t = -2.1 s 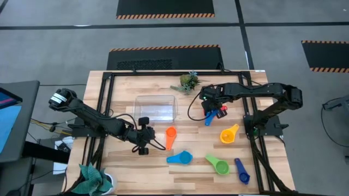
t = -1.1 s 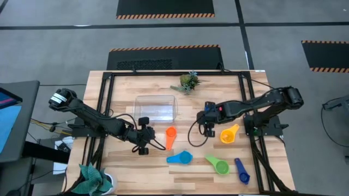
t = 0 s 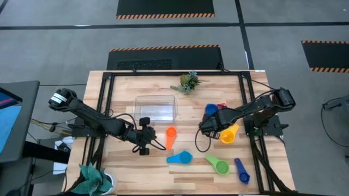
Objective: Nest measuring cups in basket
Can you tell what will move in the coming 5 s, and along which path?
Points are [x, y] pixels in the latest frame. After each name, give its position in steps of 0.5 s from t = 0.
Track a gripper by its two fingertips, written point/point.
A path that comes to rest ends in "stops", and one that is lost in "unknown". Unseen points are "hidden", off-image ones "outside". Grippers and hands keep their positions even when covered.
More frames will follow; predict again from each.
blue measuring cup: [212, 113] [214, 113] [212, 115] [207, 119] [204, 122] [201, 124] [201, 123] [200, 123] [199, 123] [197, 124] [192, 126]
red measuring cup: [214, 110] [214, 109] hidden hidden hidden [199, 121] [197, 119] [197, 119] [197, 119] [195, 120] hidden
robot's right gripper: [216, 120]/[217, 119] [215, 111]/[215, 110] [212, 112]/[212, 111] [200, 121]/[200, 120] [197, 128]/[197, 128] [206, 138]/[206, 138] [207, 128]/[207, 127] [202, 122]/[202, 122] [197, 124]/[197, 124] [194, 125]/[194, 125] [183, 126]/[183, 126]

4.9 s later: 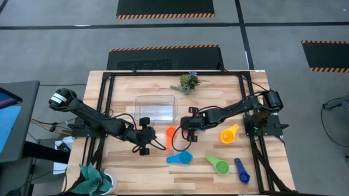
robot's left gripper: [156, 137]/[156, 137] [156, 137]/[156, 137] [163, 138]/[163, 138] [185, 134]/[185, 134] [196, 136]/[196, 136] [198, 137]/[198, 137] [197, 137]/[197, 137] [197, 131]/[197, 131] [195, 139]/[195, 139] [196, 133]/[196, 133] [197, 131]/[197, 131]
robot's right gripper: [184, 126]/[184, 126] [194, 124]/[194, 123] [199, 110]/[199, 110] [203, 111]/[203, 110] [197, 111]/[197, 111] [196, 110]/[195, 110] [193, 113]/[193, 113] [194, 118]/[194, 118] [195, 116]/[194, 115] [195, 121]/[195, 121] [195, 123]/[195, 123]

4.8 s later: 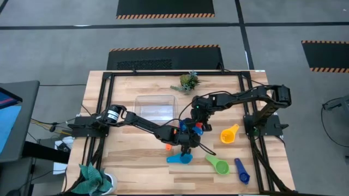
yellow measuring cup: [229, 134] [229, 134] [229, 134] [229, 134] [229, 134] [229, 134] [229, 134] [229, 134] [229, 134] [225, 136] [213, 132]
robot's left gripper: [197, 132]/[197, 132] [199, 129]/[199, 129] [180, 132]/[180, 132] [149, 131]/[149, 131] [148, 132]/[148, 132] [152, 135]/[152, 135] [151, 134]/[151, 134] stops
robot's right gripper: [195, 123]/[195, 123] [197, 123]/[197, 123] [208, 121]/[208, 120] [223, 132]/[223, 132] [227, 133]/[227, 132] [227, 131]/[227, 128] [226, 133]/[227, 126] [228, 133]/[229, 127] [224, 133]/[225, 127] [224, 132]/[224, 130] [211, 130]/[211, 130]

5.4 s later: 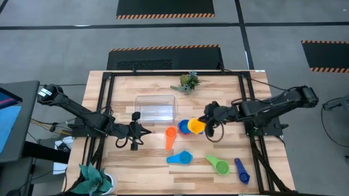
yellow measuring cup: [199, 126] [191, 127] stops
green measuring cup: [219, 165] [219, 165] [219, 165] [219, 165] [219, 165] [219, 165] [219, 165] [219, 165] [219, 165] [216, 166] [209, 167]
robot's right gripper: [198, 120]/[198, 120] [189, 121]/[189, 121] [187, 122]/[188, 121] [189, 122]/[189, 121] [188, 123]/[189, 121] [188, 124]/[190, 120] [202, 146]/[202, 142] [218, 156]/[218, 151] [225, 162]/[225, 158] [230, 165]/[230, 160] [215, 174]/[215, 170]

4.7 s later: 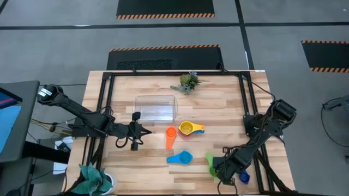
green measuring cup: [214, 167] [206, 168] [206, 168] [206, 168] [205, 168] [205, 167] [205, 167] [203, 157] [191, 126] stops
robot's right gripper: [224, 170]/[224, 166] [216, 175]/[216, 170] [212, 169]/[211, 165] [204, 165]/[203, 161] [203, 167]/[201, 163] [201, 167]/[199, 163] [201, 166]/[199, 162] [197, 149]/[197, 148] [188, 119]/[188, 119] [188, 122]/[188, 122] [187, 125]/[188, 121]

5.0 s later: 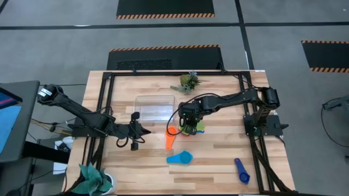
robot's left gripper: [151, 132]/[151, 132] [151, 132]/[151, 132] [150, 132]/[150, 132] [150, 131]/[150, 131] [151, 132]/[151, 132] [155, 136]/[155, 136] [159, 142]/[159, 142] [174, 149]/[174, 149] [177, 161]/[177, 162] [166, 154]/[166, 154] [142, 141]/[142, 141]
robot's right gripper: [187, 125]/[188, 121] [199, 130]/[200, 124] [223, 153]/[223, 147] [202, 157]/[202, 152] [179, 154]/[178, 149] [186, 157]/[185, 152] [181, 155]/[181, 151] [197, 143]/[198, 138] [206, 145]/[208, 140] [204, 145]/[205, 141] [189, 153]/[189, 148]

